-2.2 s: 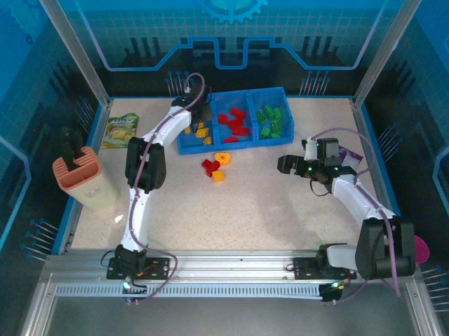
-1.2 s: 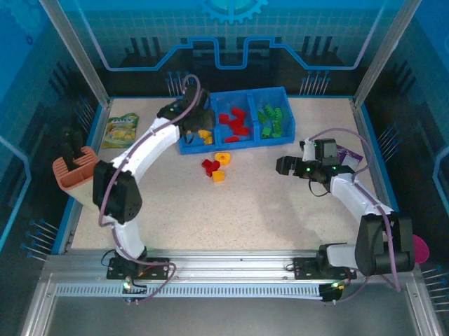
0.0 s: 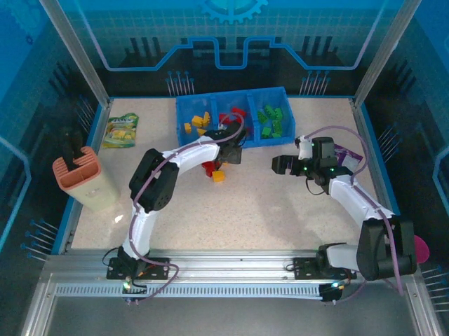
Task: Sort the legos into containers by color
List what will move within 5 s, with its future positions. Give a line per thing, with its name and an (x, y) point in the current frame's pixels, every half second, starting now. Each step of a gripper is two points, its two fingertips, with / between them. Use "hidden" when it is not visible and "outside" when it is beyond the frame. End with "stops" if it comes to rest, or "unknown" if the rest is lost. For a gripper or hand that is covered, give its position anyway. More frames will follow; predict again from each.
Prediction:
round yellow lego: (222, 158) hidden hidden hidden hidden hidden hidden hidden (192, 139) hidden (192, 139)
long red lego: (213, 168) (213, 168) (213, 169) (211, 171) (207, 178) stops
robot's left gripper: (214, 155)/(233, 157) (211, 157)/(230, 158) (213, 159)/(229, 161) (215, 159)/(229, 160) (209, 169)/(223, 171) (204, 137)/(219, 137) (194, 118)/(209, 119) (191, 118)/(207, 118) (188, 121)/(205, 121) (202, 161)/(221, 160) (211, 170)/(228, 165)
robot's right gripper: (274, 162)/(294, 162) (273, 162)/(292, 162) (272, 163)/(291, 164) (272, 165)/(291, 166) (272, 166)/(292, 167) (269, 168)/(288, 168) (250, 175)/(270, 166) (242, 179)/(261, 165) (242, 179)/(261, 165) (245, 173)/(265, 159) (249, 175)/(269, 162)

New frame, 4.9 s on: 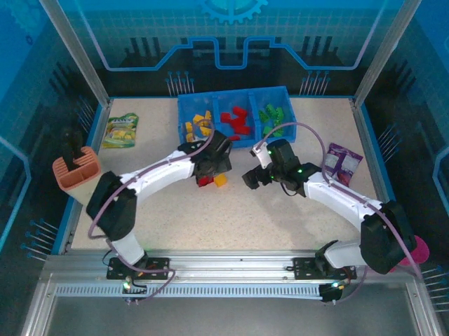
square yellow lego: (220, 180) (220, 180) (220, 180) (220, 181) hidden hidden hidden (201, 113) stops
robot's left gripper: (206, 170)/(223, 165) (210, 176)/(227, 170) (214, 181)/(229, 175) (217, 185)/(225, 181) (209, 150)/(218, 147) (194, 127)/(202, 123) (193, 119)/(206, 114) (190, 115)/(206, 111) (161, 114)/(182, 109) (138, 129)/(162, 123) (118, 140)/(150, 136)
robot's right gripper: (247, 175)/(267, 161) (250, 175)/(269, 162) (249, 176)/(269, 163) (249, 176)/(269, 163) (248, 176)/(268, 163) (229, 182)/(245, 165) (204, 190)/(221, 174) (195, 188)/(212, 173) (196, 188)/(212, 173) (200, 185)/(209, 175) (224, 147)/(237, 138)

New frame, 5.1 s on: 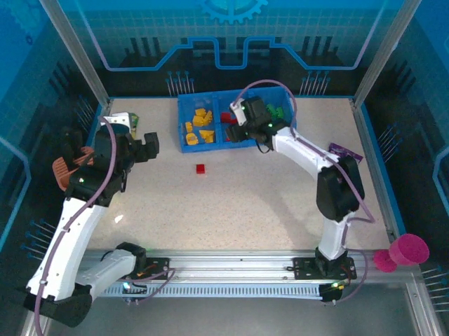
small red lego: (200, 169) (200, 169) (200, 169) (200, 169) (200, 169) hidden hidden hidden hidden hidden (228, 122)
robot's left gripper: (117, 140)/(149, 136) (120, 143)/(152, 142) (122, 143)/(153, 142) (124, 145)/(155, 144) (118, 142)/(151, 144) (119, 142)/(151, 145) (120, 141)/(153, 144) (122, 139)/(154, 142) (127, 139)/(158, 140) (132, 141)/(162, 142) (134, 141)/(163, 141)
robot's right gripper: (230, 132)/(243, 125) (229, 132)/(241, 125) (225, 132)/(240, 124) (209, 140)/(222, 130) (191, 172)/(203, 158) (194, 178)/(203, 162) (198, 175)/(201, 168) (220, 151)/(224, 145) (230, 121)/(236, 117) (230, 115)/(236, 112) (223, 114)/(232, 111)

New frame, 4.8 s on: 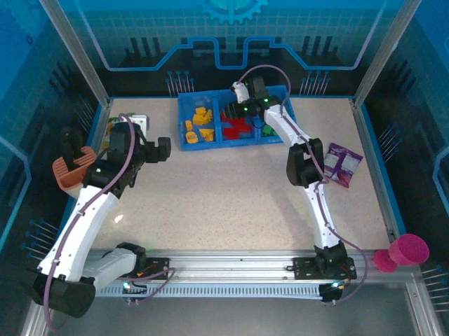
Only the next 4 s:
robot's left gripper: (134, 141)/(163, 141) (135, 141)/(164, 141) (116, 151)/(145, 145) (137, 167)/(162, 164) (145, 158)/(169, 158) stops
robot's right gripper: (225, 113)/(233, 110) (222, 116)/(233, 112) (242, 124)/(262, 114) (272, 175)/(294, 165) (283, 177)/(307, 170) (294, 164)/(319, 162) (289, 162)/(312, 158) (288, 157)/(312, 153) (288, 157)/(311, 153)

